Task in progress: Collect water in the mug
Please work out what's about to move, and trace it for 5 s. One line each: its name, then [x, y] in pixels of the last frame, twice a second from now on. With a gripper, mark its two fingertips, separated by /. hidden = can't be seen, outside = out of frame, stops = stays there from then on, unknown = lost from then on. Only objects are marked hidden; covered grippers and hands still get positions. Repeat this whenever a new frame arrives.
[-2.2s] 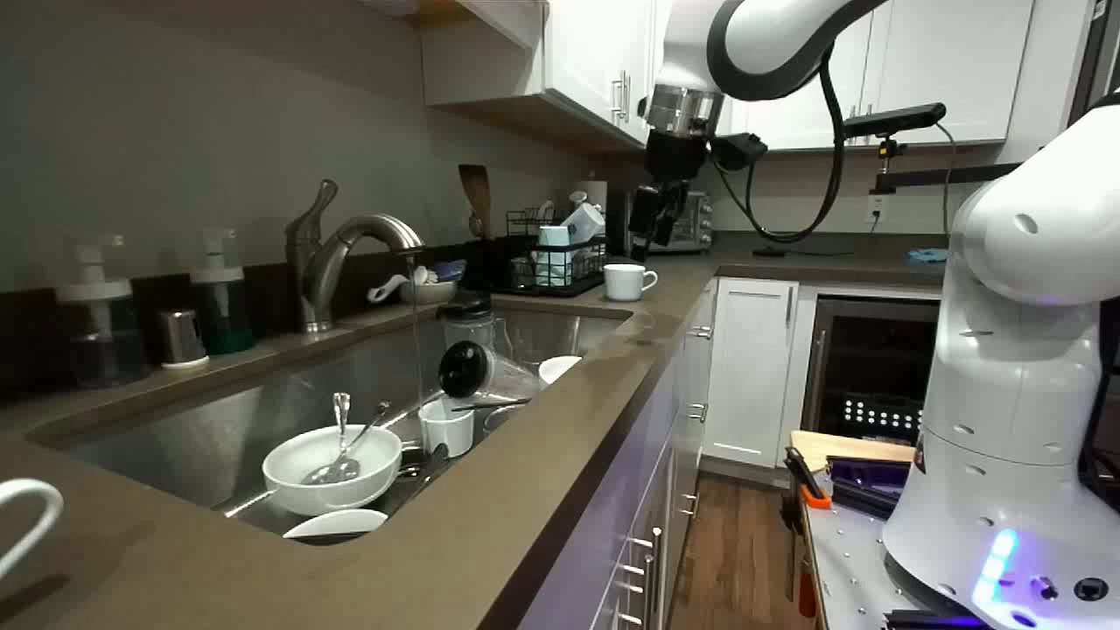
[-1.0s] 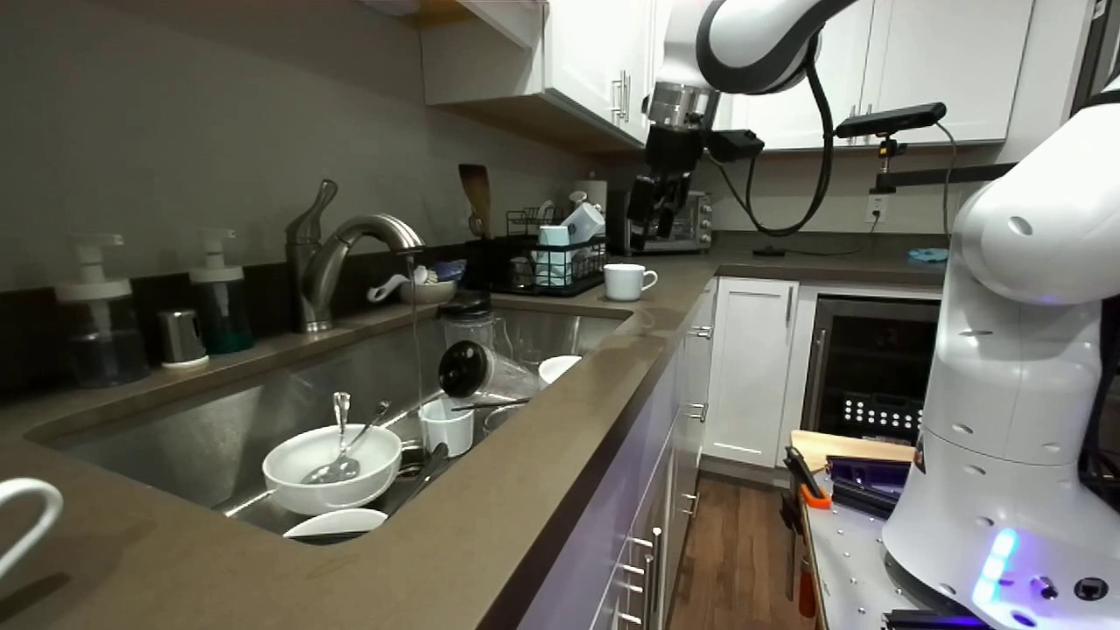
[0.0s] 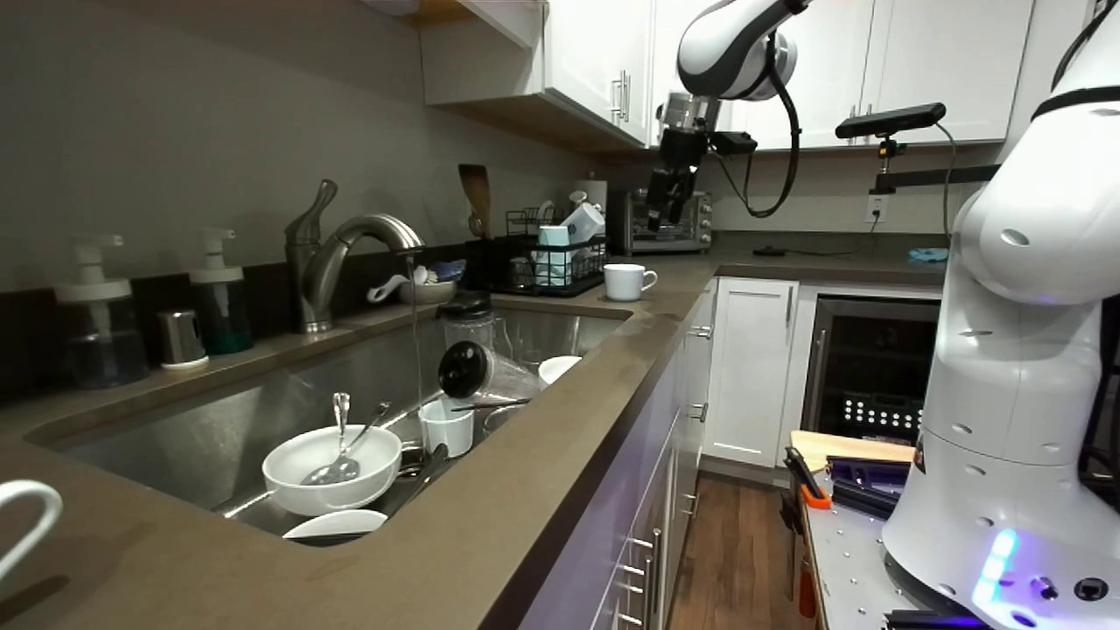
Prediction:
gripper: [672, 224]/[653, 232] [673, 224]/[654, 230] [669, 237]/[651, 244] [667, 234]/[651, 240] [666, 239]/[652, 245] [670, 245]/[656, 252] [669, 245]/[656, 252] [681, 252]/[669, 259] [677, 263]/[670, 270] [662, 273]/[658, 279] [656, 279]/[653, 285]

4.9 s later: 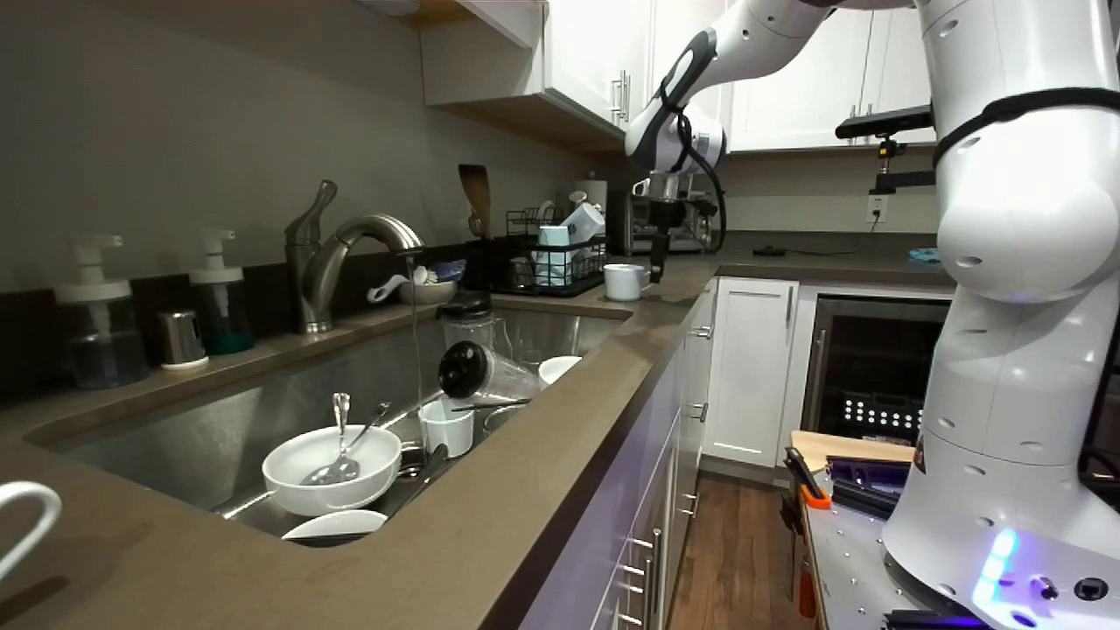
gripper: [658, 277]/[654, 283] [650, 284]/[647, 289] [646, 287]/[643, 291] [645, 285]/[643, 289] [645, 287]/[643, 291] [639, 290]/[639, 292] [639, 289]/[638, 292] [638, 290]/[638, 291] [643, 289]/[642, 290] [646, 275]/[646, 276] [642, 279]/[642, 279]

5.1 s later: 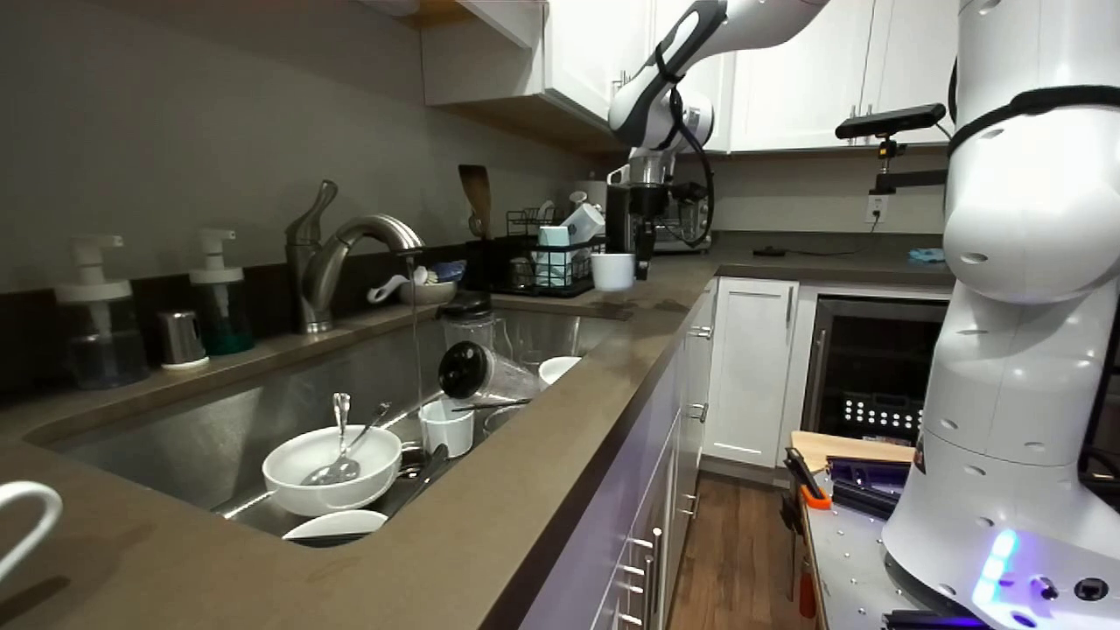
white mug: [614, 271] [601, 284] [534, 308] [478, 321] [457, 325] [445, 326] [432, 327] stops
gripper: [640, 280]/[641, 281] [629, 293]/[631, 293] [570, 317]/[571, 319] [515, 335]/[513, 338] [493, 336]/[490, 339] [480, 338]/[476, 340] stops

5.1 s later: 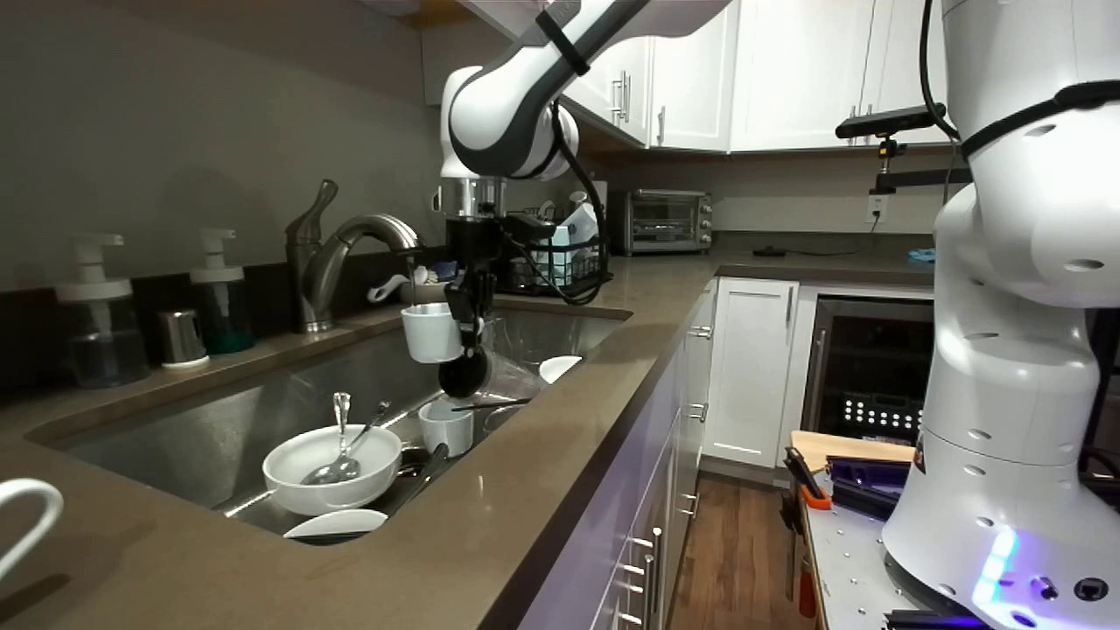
white mug: [434, 333] [434, 333] [434, 333] [434, 333] [434, 334] [434, 334] [434, 334] [434, 334] [442, 340] [461, 337] [488, 324]
gripper: [474, 344]/[470, 347] [474, 344]/[470, 347] [474, 344]/[471, 347] [475, 344]/[471, 347] [475, 345]/[471, 347] [475, 345]/[471, 348] [475, 345]/[471, 348] [475, 345]/[471, 348] [476, 346]/[472, 349] [501, 353]/[498, 356] [525, 336]/[522, 340]

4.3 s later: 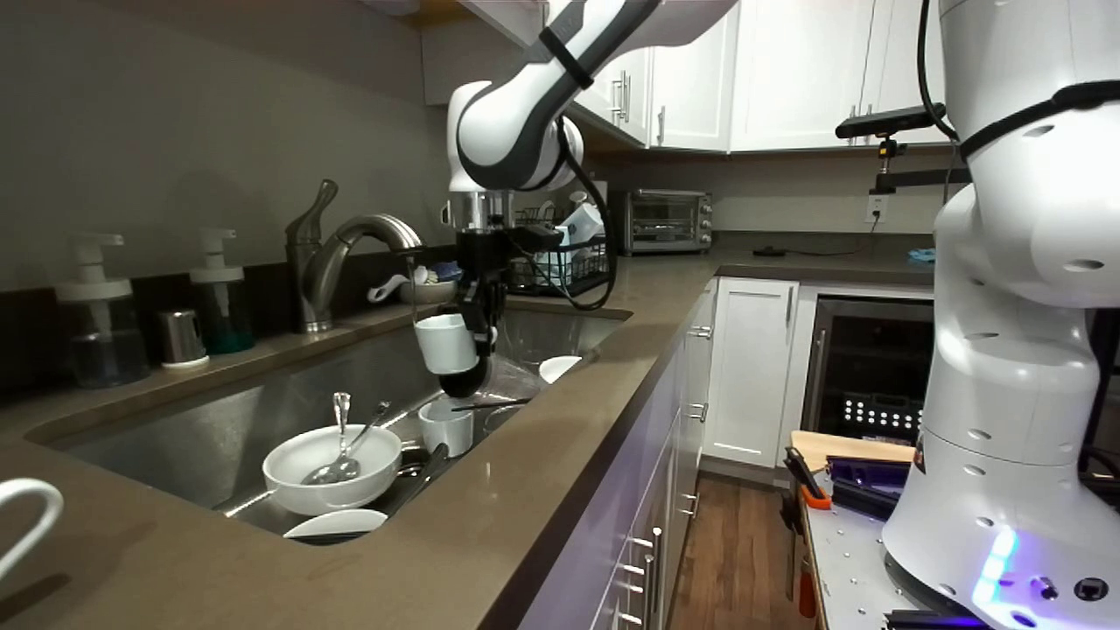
white mug: [448, 343] [475, 330] [502, 317] [534, 300] [561, 288] [580, 283] [592, 279] [599, 282] [608, 282] stops
gripper: [487, 353]/[484, 356] [513, 345]/[510, 349] [538, 325]/[535, 328] [567, 309]/[563, 312] [592, 298]/[588, 300] [610, 293]/[605, 295] [616, 289]/[611, 290] [620, 296]/[615, 297] [630, 296]/[624, 297] [635, 294]/[628, 295] [640, 283]/[617, 285]

